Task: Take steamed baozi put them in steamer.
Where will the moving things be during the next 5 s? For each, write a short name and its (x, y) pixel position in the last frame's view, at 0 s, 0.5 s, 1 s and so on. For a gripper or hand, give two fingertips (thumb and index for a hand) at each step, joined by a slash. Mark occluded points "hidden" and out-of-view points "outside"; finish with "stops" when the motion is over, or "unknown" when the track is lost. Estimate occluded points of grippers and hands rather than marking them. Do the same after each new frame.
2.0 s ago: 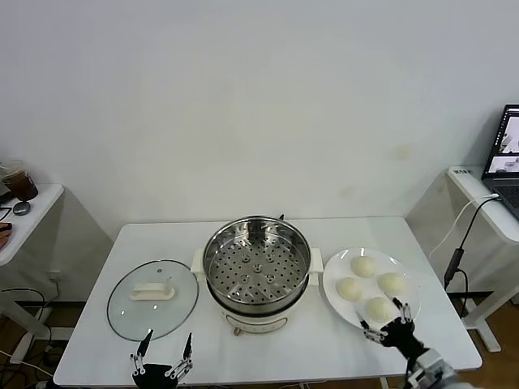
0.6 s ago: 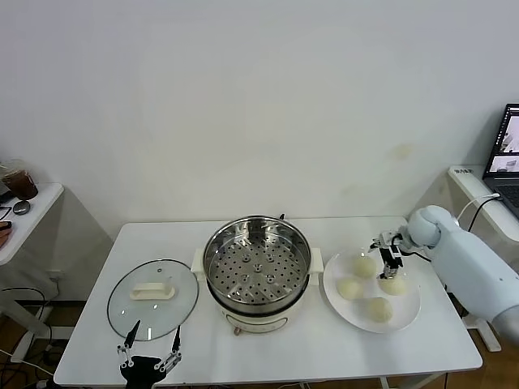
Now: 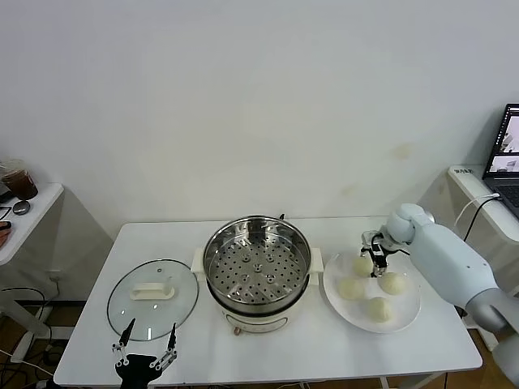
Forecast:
white baozi: (363, 266) (363, 265) (365, 246) (311, 210) (255, 236) (254, 240) stops
robot's left gripper: (134, 319)/(173, 324) (134, 319)/(173, 323) (133, 312)/(173, 317) (127, 306)/(168, 310) (123, 302)/(165, 306) (123, 302)/(165, 305) (122, 300)/(164, 304) (121, 292)/(163, 296) (123, 291)/(165, 296) (116, 295)/(159, 300) (113, 297)/(156, 300)
robot's right gripper: (361, 257)/(368, 276) (363, 260)/(367, 272) (360, 236)/(365, 249) (299, 205)/(308, 219) (249, 234)/(263, 242) (247, 239)/(263, 243) (237, 237)/(265, 242) (277, 208)/(302, 227) (351, 241)/(367, 268) (354, 262)/(367, 289) (345, 273)/(356, 298)

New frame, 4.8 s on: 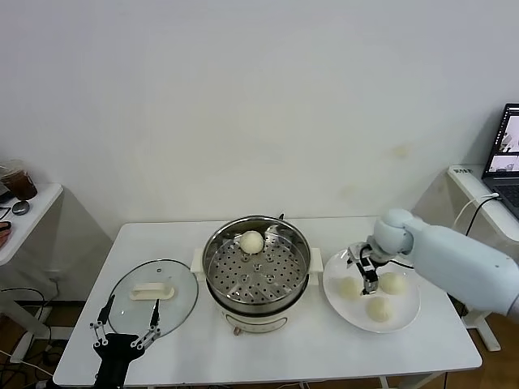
white baozi: (349, 288) (349, 287) (351, 277) (338, 232) (284, 233) (239, 250) (228, 264) stops
robot's left gripper: (113, 296)/(156, 300) (112, 297)/(155, 300) (114, 294)/(157, 298) (122, 287)/(164, 292) (112, 281)/(155, 285) (104, 281)/(148, 284) (103, 281)/(147, 284) (104, 278)/(148, 281) (110, 281)/(153, 285) (109, 287)/(152, 290) (106, 289)/(150, 292)
robot's right gripper: (348, 269)/(360, 295) (344, 278)/(352, 297) (347, 273)/(353, 289) (338, 222)/(345, 240) (273, 220)/(279, 239) (234, 246)/(237, 264) (225, 255)/(227, 277) (243, 233)/(250, 262) (334, 241)/(349, 269) (379, 277)/(393, 306) (381, 286)/(393, 315)

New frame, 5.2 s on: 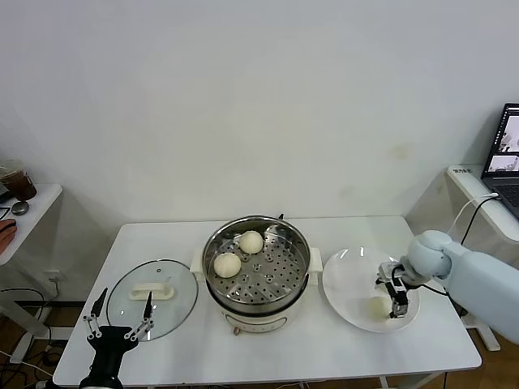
white baozi: (379, 309) (377, 307) (380, 298) (366, 245) (320, 246) (273, 263) (257, 279) stops
robot's left gripper: (106, 289)/(149, 292) (106, 289)/(149, 292) (105, 287)/(148, 290) (104, 284)/(148, 287) (97, 283)/(142, 286) (91, 283)/(136, 286) (91, 285)/(136, 287) (91, 284)/(136, 286) (93, 279)/(138, 282) (102, 279)/(146, 282) (103, 282)/(146, 286)
robot's right gripper: (375, 289)/(386, 317) (373, 299)/(379, 316) (376, 296)/(381, 309) (366, 241)/(372, 254) (288, 228)/(299, 239) (248, 261)/(262, 266) (250, 278)/(267, 280) (245, 281)/(277, 284) (265, 241)/(296, 254) (354, 218)/(373, 243) (399, 246)/(412, 273)

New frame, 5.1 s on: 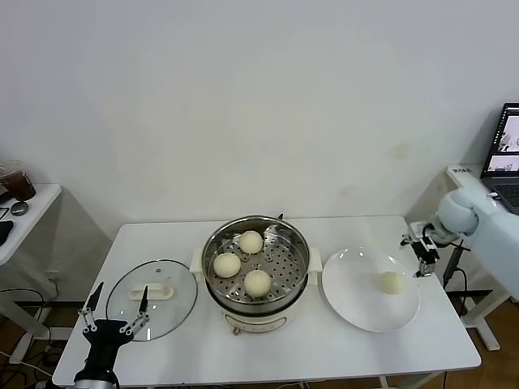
white baozi: (392, 283) (392, 283) (392, 281) (391, 276) (391, 262) (332, 228) (275, 235) (277, 249) (277, 252) stops
robot's right gripper: (400, 250)/(412, 277) (392, 262)/(402, 288) (387, 271)/(394, 291) (388, 277)/(393, 288) (389, 257)/(394, 268) (330, 219)/(336, 232) (270, 230)/(275, 242) (275, 244)/(280, 256) (275, 249)/(284, 268) (274, 230)/(285, 259) (285, 207)/(278, 239)

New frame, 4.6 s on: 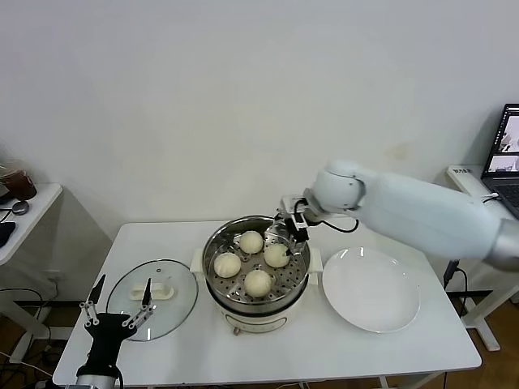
glass lid with cream handle: (152, 300) (152, 300) (152, 300) (152, 300) (152, 300) (152, 300) (152, 300) (152, 300) (135, 297) (137, 272) (189, 259)
human hand: outside outside outside outside outside outside outside outside (4, 226)/(15, 228) (8, 219)/(25, 222) (6, 224)/(20, 223)
robot's left gripper: (104, 275)/(148, 279) (105, 278)/(149, 281) (106, 277)/(150, 281) (116, 282)/(144, 298) (148, 288)/(154, 307) (149, 275)/(150, 293) (149, 266)/(149, 283) (149, 272)/(149, 279) (133, 269)/(134, 271) (119, 238)/(121, 241) (173, 222)/(175, 225)
robot's right gripper: (274, 227)/(282, 256) (290, 201)/(279, 233) (334, 224)/(305, 245) (411, 281)/(375, 288) (422, 307)/(386, 310) (419, 314)/(383, 317) (416, 317)/(380, 320) (413, 318)/(377, 321) (408, 319)/(373, 324) (399, 317)/(364, 323) (391, 317)/(357, 323)

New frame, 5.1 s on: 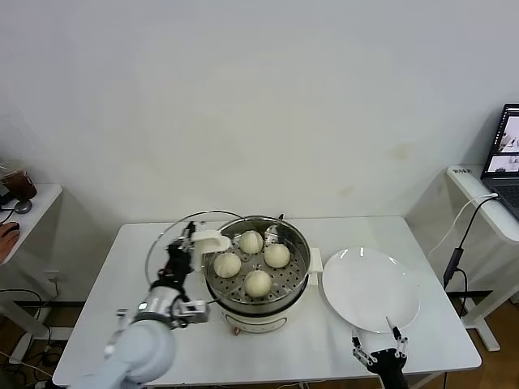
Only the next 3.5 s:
glass lid with cream handle: (202, 258) (227, 258) (251, 258) (256, 258) stops
robot's left gripper: (187, 223)/(189, 226) (237, 222)/(237, 225) (252, 224)/(252, 227) (250, 225)/(251, 228) (249, 224)/(250, 231) (239, 231)/(253, 252) (187, 277)/(226, 291) (161, 337)/(200, 340)
robot's right gripper: (391, 317)/(357, 323) (391, 316)/(357, 323) (390, 317)/(356, 325) (388, 318)/(354, 326) (385, 318)/(352, 327) (382, 320)/(349, 330) (378, 321)/(345, 330) (372, 332)/(339, 342)

